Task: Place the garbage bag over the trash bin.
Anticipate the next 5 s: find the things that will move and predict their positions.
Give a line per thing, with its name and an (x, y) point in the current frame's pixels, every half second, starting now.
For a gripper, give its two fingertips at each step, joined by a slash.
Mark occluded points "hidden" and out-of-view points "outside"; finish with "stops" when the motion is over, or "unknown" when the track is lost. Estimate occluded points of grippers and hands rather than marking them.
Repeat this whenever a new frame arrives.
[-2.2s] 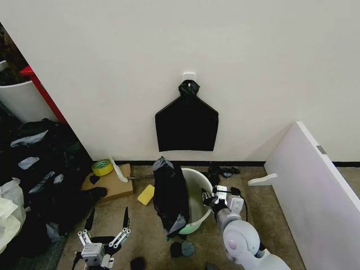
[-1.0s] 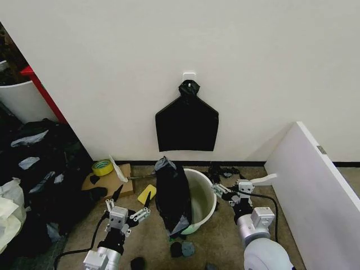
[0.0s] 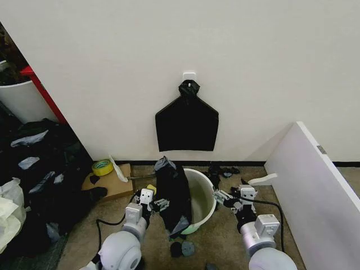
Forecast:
black garbage bag: (173, 196) (173, 196) (174, 196) (175, 193) (176, 186) (180, 178) (183, 179) (183, 180) (181, 180) (181, 179) (184, 177)
pale green trash bin: (187, 201) (187, 201) (188, 201) (188, 198) (190, 190) (194, 184) (195, 186) (195, 187) stops
robot's left gripper: (147, 189)/(168, 193) (153, 192)/(170, 194) (158, 193)/(164, 193) (160, 191)/(161, 191) (162, 178)/(163, 178) (170, 166)/(171, 166) (169, 170)/(170, 170) (169, 172)/(170, 172) (166, 170)/(167, 170) stops
robot's right gripper: (239, 180)/(215, 180) (239, 180)/(215, 180) (238, 180)/(214, 180) (237, 181)/(213, 180) (233, 173)/(207, 176) (223, 172)/(198, 179) (214, 160)/(189, 170) (204, 160)/(183, 169) (202, 161)/(193, 165) (199, 165)/(199, 165) (211, 159)/(211, 160)

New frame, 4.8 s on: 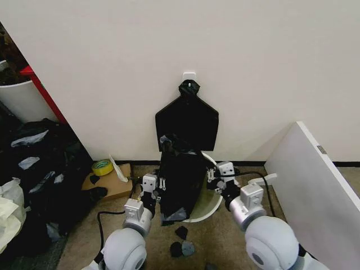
black garbage bag: (182, 178) (188, 175) (190, 175) (191, 174) (192, 174) (191, 174) (191, 175) (192, 180) (193, 184) stops
pale green trash bin: (191, 187) (195, 190) (194, 188) (193, 186) (193, 184) (192, 184) (192, 184) (193, 190) (194, 194) (194, 196) (193, 192)
robot's left gripper: (164, 169)/(165, 169) (167, 169)/(168, 169) (165, 167)/(166, 168) (163, 161)/(164, 161) (161, 164)/(162, 164) (160, 165)/(161, 165) (160, 166)/(161, 166) (161, 172)/(162, 172) (162, 175)/(163, 175) stops
robot's right gripper: (206, 161)/(206, 161) (219, 158)/(219, 158) (234, 158)/(234, 158) (228, 178)/(227, 178) (229, 175)/(226, 176) (244, 171)/(230, 172) (256, 171)/(236, 168) (234, 181)/(213, 189) (207, 201)/(190, 221) (197, 214)/(192, 221) (197, 219)/(197, 219)

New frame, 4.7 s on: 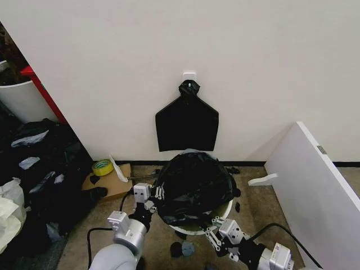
black garbage bag: (193, 187) (191, 185) (188, 184) (189, 187) (191, 187) (187, 182) (184, 179) (190, 184) (196, 189) (200, 192) (203, 196)
pale green trash bin: (195, 196) (192, 190) (188, 183) (189, 185) (191, 185) (187, 182) (184, 179) (190, 185) (196, 190) (200, 193) (203, 197)
robot's left gripper: (163, 177)/(164, 177) (160, 175)/(161, 175) (156, 169)/(157, 169) (158, 176)/(159, 176) (160, 177)/(161, 176) (155, 173)/(156, 173) (152, 169)/(153, 169) (161, 173)/(162, 173) (167, 173)/(168, 174) (172, 175)/(173, 175) (174, 177)/(175, 177)
robot's right gripper: (196, 216)/(194, 219) (198, 221)/(198, 222) (196, 237)/(196, 237) (196, 238)/(196, 238) (199, 237)/(199, 237) (202, 228)/(196, 239) (200, 216)/(186, 235) (211, 203)/(207, 204) (212, 195)/(212, 195) (195, 192)/(195, 192) (192, 197)/(192, 197)

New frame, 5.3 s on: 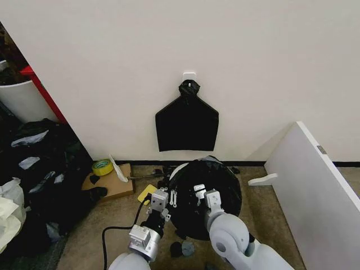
black garbage bag: (205, 199) (207, 201) (208, 203) (209, 203) (210, 203) (210, 203) (212, 205) (214, 208) (215, 211) (212, 208) (204, 202)
pale green trash bin: (205, 200) (207, 203) (208, 205) (209, 205) (210, 205) (210, 205) (212, 207) (214, 209) (215, 212) (212, 209) (204, 204)
robot's left gripper: (175, 177)/(176, 178) (177, 181)/(178, 181) (177, 181)/(178, 181) (178, 182)/(179, 183) (179, 184)/(180, 184) (179, 181)/(180, 181) (178, 180)/(179, 180) (182, 183)/(183, 184) (184, 185)/(185, 185) (181, 183)/(182, 184) (175, 183)/(176, 183)
robot's right gripper: (191, 195)/(190, 195) (189, 189)/(189, 189) (190, 192)/(190, 192) (192, 190)/(192, 190) (189, 189)/(189, 189) (191, 194)/(191, 194) (193, 186)/(193, 186) (188, 191)/(188, 191) (190, 195)/(190, 195) (194, 191)/(194, 191) (205, 190)/(195, 193)

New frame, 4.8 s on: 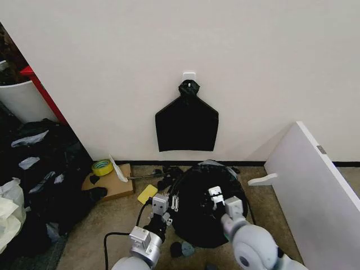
black garbage bag: (208, 204) (198, 200) (196, 200) (198, 203) (200, 205) (201, 206) (201, 207) (203, 208) (208, 211) stops
pale green trash bin: (208, 205) (198, 201) (196, 201) (198, 205) (200, 207) (201, 208) (201, 209) (203, 209) (208, 211) stops
robot's left gripper: (177, 184)/(178, 184) (166, 179)/(167, 179) (166, 180)/(167, 180) (168, 181)/(169, 181) (170, 183)/(171, 183) (171, 183)/(172, 183) (171, 183)/(172, 184) (173, 184)/(174, 185) (178, 185)/(179, 186) stops
robot's right gripper: (203, 191)/(198, 193) (203, 191)/(184, 199) (217, 170)/(196, 179) (222, 157)/(206, 164) (226, 161)/(214, 165) (222, 166)/(213, 170) (220, 167)/(218, 168) (219, 168)/(219, 168) (226, 167)/(226, 167) (226, 169)/(226, 169) (239, 152)/(236, 153)

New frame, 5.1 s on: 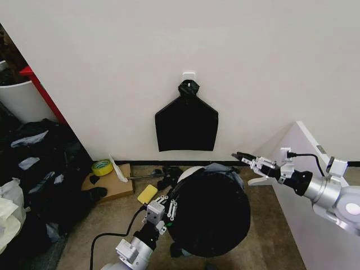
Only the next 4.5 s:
black garbage bag: (209, 210) (209, 211) (209, 212) (211, 213) (213, 215) (216, 216) (214, 217) (200, 209) (188, 204) (181, 200)
pale green trash bin: (209, 211) (209, 212) (209, 212) (211, 213) (213, 214) (216, 216) (214, 216) (200, 209) (188, 204) (181, 200)
robot's left gripper: (179, 186)/(180, 186) (179, 186)/(180, 187) (180, 187)/(181, 187) (181, 186)/(182, 187) (185, 189)/(186, 190) (187, 190)/(188, 190) (185, 189)/(186, 190) (171, 186)/(172, 186) (160, 190)/(161, 190) (154, 190)/(155, 190)
robot's right gripper: (239, 155)/(235, 156) (230, 167)/(225, 171) (227, 172)/(226, 172) (226, 172)/(226, 172) (226, 174)/(226, 174) (226, 177)/(226, 177) (233, 166)/(228, 170) (250, 149)/(235, 158) (262, 149)/(239, 154) (268, 162)/(241, 162)

